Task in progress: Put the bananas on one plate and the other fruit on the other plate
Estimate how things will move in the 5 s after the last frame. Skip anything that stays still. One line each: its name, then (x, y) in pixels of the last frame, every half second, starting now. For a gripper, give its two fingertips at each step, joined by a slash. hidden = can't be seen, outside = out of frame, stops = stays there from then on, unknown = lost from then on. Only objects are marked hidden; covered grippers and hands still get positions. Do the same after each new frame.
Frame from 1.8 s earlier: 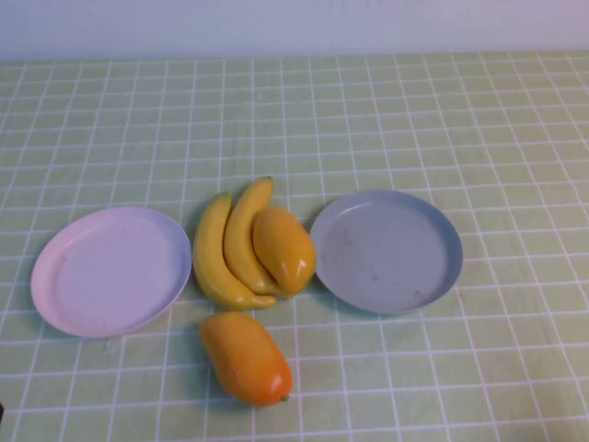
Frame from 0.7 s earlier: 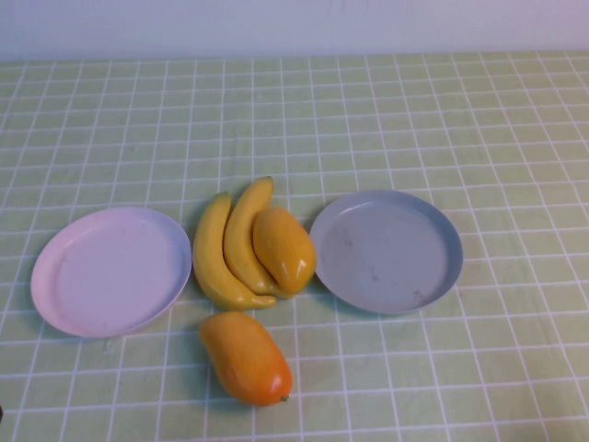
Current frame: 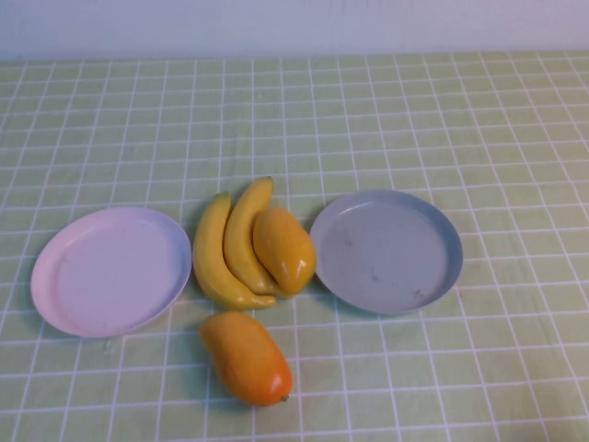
red-orange mango: (246, 358) (246, 358) (246, 358) (246, 358) (244, 359) (243, 359) (225, 360) (196, 316) (126, 280) (91, 270) (94, 261)
robot's left gripper: outside (60, 306)/(60, 307) (178, 362)/(178, 362) (254, 346)/(233, 419) (275, 334)/(238, 399) (266, 341)/(226, 399) (261, 351)/(220, 404) (239, 309)/(230, 368) (100, 221)/(146, 246) (84, 246)/(129, 258) (76, 228)/(131, 242)

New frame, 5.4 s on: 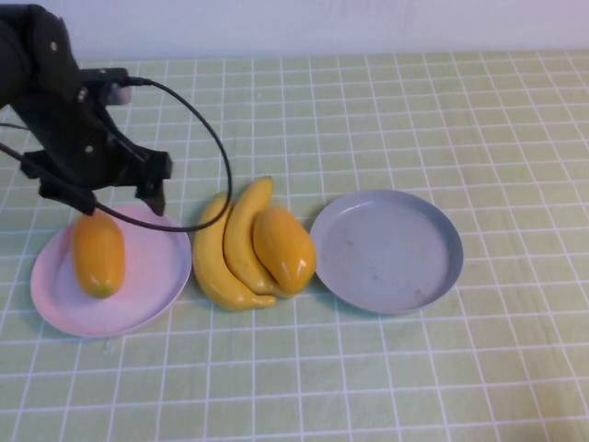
red-orange mango: (98, 253) (121, 245) (143, 241) (139, 242) (135, 243) (130, 244) (123, 248) (127, 246) (129, 245) (131, 244) (137, 243)
yellow mango: (283, 249) (283, 249) (283, 249) (282, 234) (280, 218) (270, 192) (202, 162) (63, 276) (56, 296) (80, 290) (83, 280)
robot's left gripper: (101, 207)/(160, 209) (254, 228)/(313, 231) (259, 242)/(318, 242) (260, 244)/(316, 246) (264, 242)/(306, 248) (266, 190)/(310, 203) (169, 145)/(222, 161) (27, 289)/(89, 292) (20, 308)/(77, 297) (52, 293)/(104, 285) (38, 277)/(82, 273)

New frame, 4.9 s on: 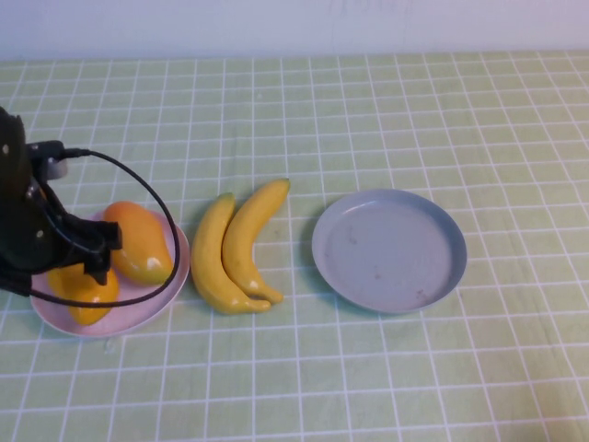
robot's left gripper: (36, 285)/(100, 277) (24, 271)/(25, 271) outside outside outside outside outside stops
robot's right gripper: outside outside outside outside outside outside outside outside outside outside (510, 285)/(510, 285)

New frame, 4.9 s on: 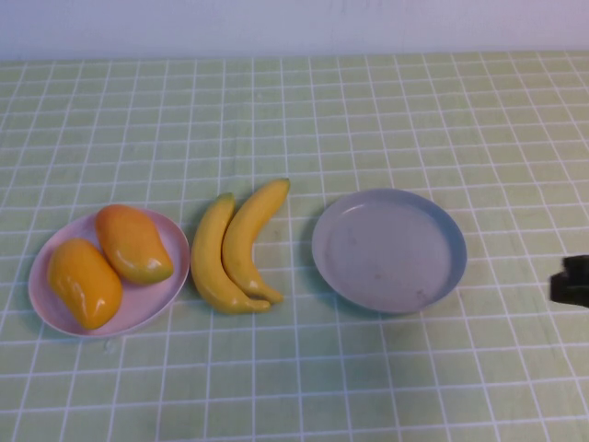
yellow banana: (248, 242) (248, 242) (248, 242) (256, 234) (308, 203) (391, 222) (409, 240) (400, 250) stops
green-tipped banana: (215, 262) (215, 262) (215, 262) (215, 262) (215, 262) (215, 262) (215, 262) (215, 262) (215, 262) (215, 262) (246, 257)
robot's right gripper: (561, 294)/(561, 294) (284, 266)/(307, 260) (224, 245)/(257, 240) (238, 256)/(266, 250) (247, 214)/(274, 207) (387, 262)/(415, 256) (387, 266)/(414, 261) (374, 247)/(416, 238) (195, 258)/(238, 245) (201, 304)/(237, 282) (207, 272)/(232, 259)

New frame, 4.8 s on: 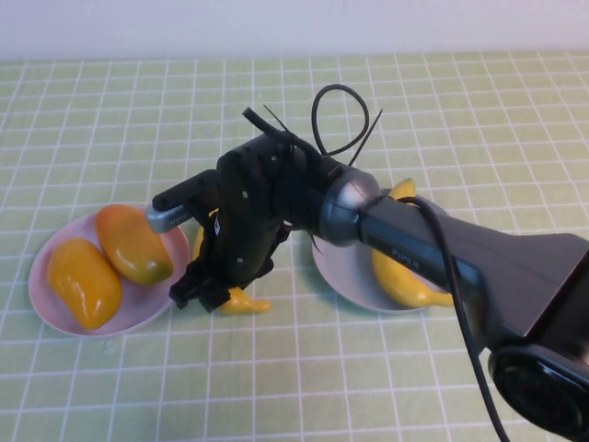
green-tipped banana: (215, 262) (292, 250) (353, 239) (355, 235) (354, 239) stops
robot's right gripper: (209, 301)/(231, 286) (275, 222)/(304, 212) (326, 266)/(354, 263) (325, 261)/(361, 257) (355, 232)/(365, 231) (516, 332)/(516, 331) (546, 316)/(546, 316) outside outside outside outside

